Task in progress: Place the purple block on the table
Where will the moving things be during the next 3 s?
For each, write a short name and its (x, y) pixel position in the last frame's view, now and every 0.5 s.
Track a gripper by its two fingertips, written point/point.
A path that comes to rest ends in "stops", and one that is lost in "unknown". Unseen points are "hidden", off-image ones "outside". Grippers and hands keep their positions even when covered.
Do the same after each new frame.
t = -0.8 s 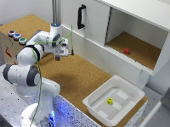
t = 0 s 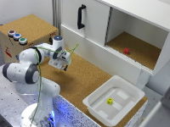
gripper: (62, 65)/(59, 63) (65, 67)/(62, 66) (67, 68)/(64, 67) (69, 67)/(63, 63) (65, 59)/(58, 56) (64, 58)/(57, 55) (64, 58)/(57, 55)

